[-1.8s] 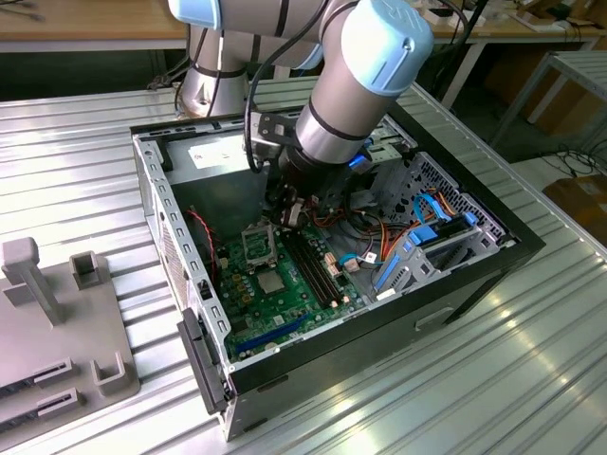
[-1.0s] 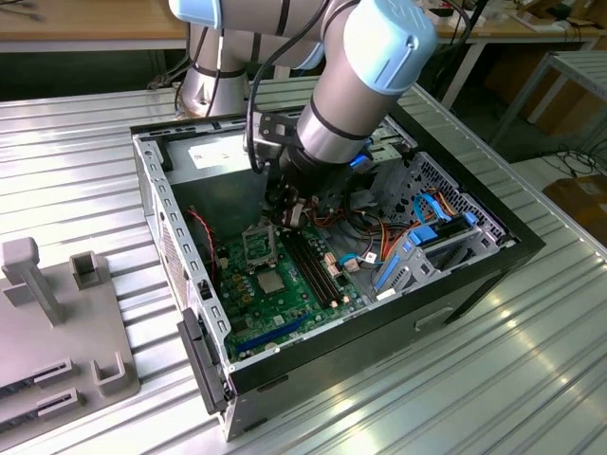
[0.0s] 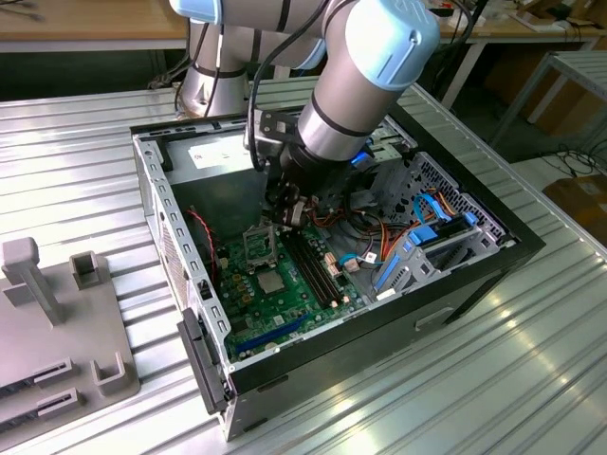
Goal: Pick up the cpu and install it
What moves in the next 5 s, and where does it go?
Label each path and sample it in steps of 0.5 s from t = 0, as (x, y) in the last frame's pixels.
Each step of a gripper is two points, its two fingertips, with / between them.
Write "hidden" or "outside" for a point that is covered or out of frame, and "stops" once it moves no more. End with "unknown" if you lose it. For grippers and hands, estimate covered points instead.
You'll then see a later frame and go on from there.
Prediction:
metal CPU socket load plate: (260, 246) (260, 246) (260, 246) (260, 246) (260, 246) (260, 246) (261, 248) (262, 251) (263, 255) (266, 266) (269, 282)
thin metal socket lever: (274, 239) (274, 239) (274, 239) (274, 239) (274, 239) (274, 240) (275, 241) (276, 243) (278, 246) (280, 249) (281, 250)
gripper: (276, 220)/(276, 221) (276, 220)/(276, 220) (276, 219)/(276, 219) (277, 219)/(277, 219) (277, 219)/(277, 219) (278, 221)/(278, 221) (280, 224)/(280, 224) (283, 229)/(282, 229) (286, 236)/(286, 236) (289, 241)/(289, 242) (291, 244)/(291, 244)

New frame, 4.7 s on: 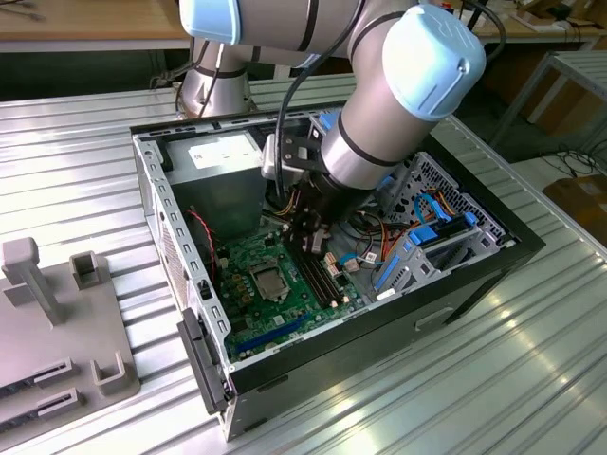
gripper: (290, 243)/(290, 243) (291, 244)/(291, 244) (291, 244)/(291, 244) (291, 244)/(291, 244) (295, 242)/(295, 243) (296, 241)/(296, 241) (294, 235)/(294, 236) (292, 230)/(292, 231) (290, 227)/(290, 228) stops

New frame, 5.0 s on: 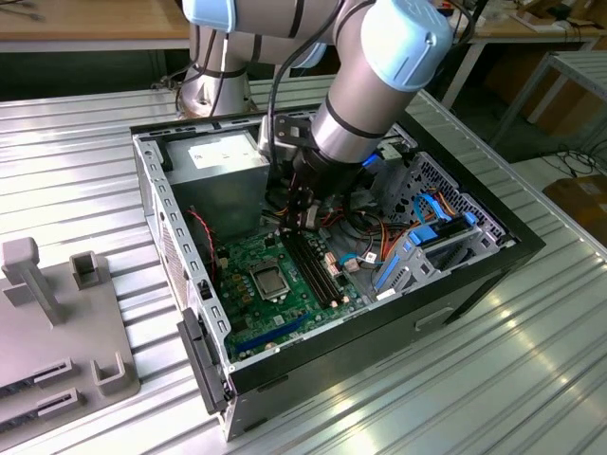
gripper: (287, 225)/(287, 226) (286, 225)/(286, 225) (283, 226)/(283, 226) (282, 227)/(282, 228) (281, 229)/(281, 230) (282, 233)/(282, 233) (283, 235)/(283, 235) (283, 236)/(283, 237) stops

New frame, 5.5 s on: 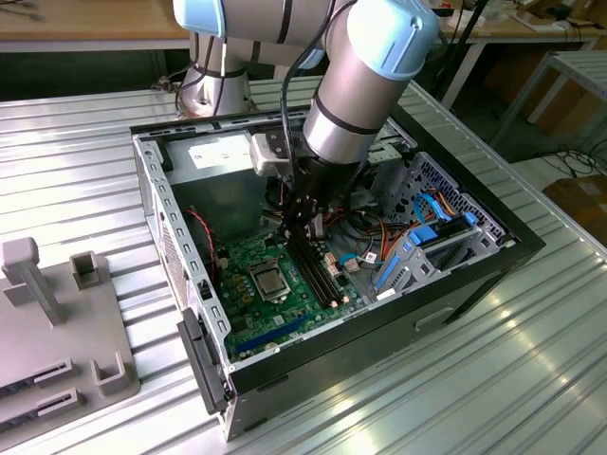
gripper: (283, 241)/(283, 241) (283, 242)/(283, 242) (285, 243)/(285, 243) (287, 247)/(287, 248) (288, 251)/(288, 252) (289, 253)/(289, 253) stops

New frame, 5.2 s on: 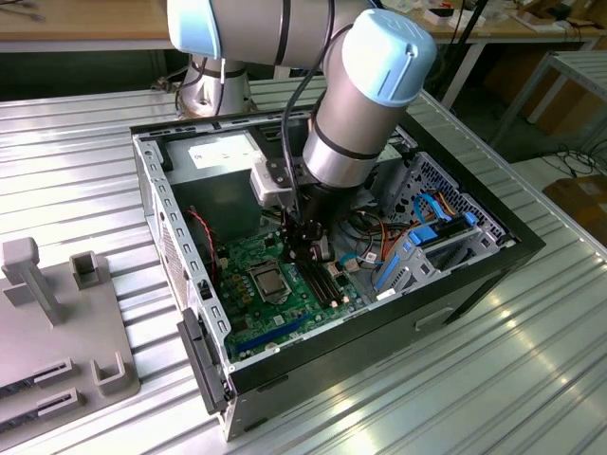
thin metal socket lever: (285, 261) (286, 264) (286, 266) (287, 268) (287, 270) (287, 272) stops
gripper: (288, 260)/(289, 260) (291, 265)/(292, 266) (295, 272)/(295, 272) (298, 277)/(298, 277) (298, 278)/(298, 279) (298, 281)/(298, 281) (298, 282)/(298, 282) (298, 283)/(298, 283) (298, 284)/(298, 284) (298, 286)/(299, 287) (302, 288)/(302, 288)

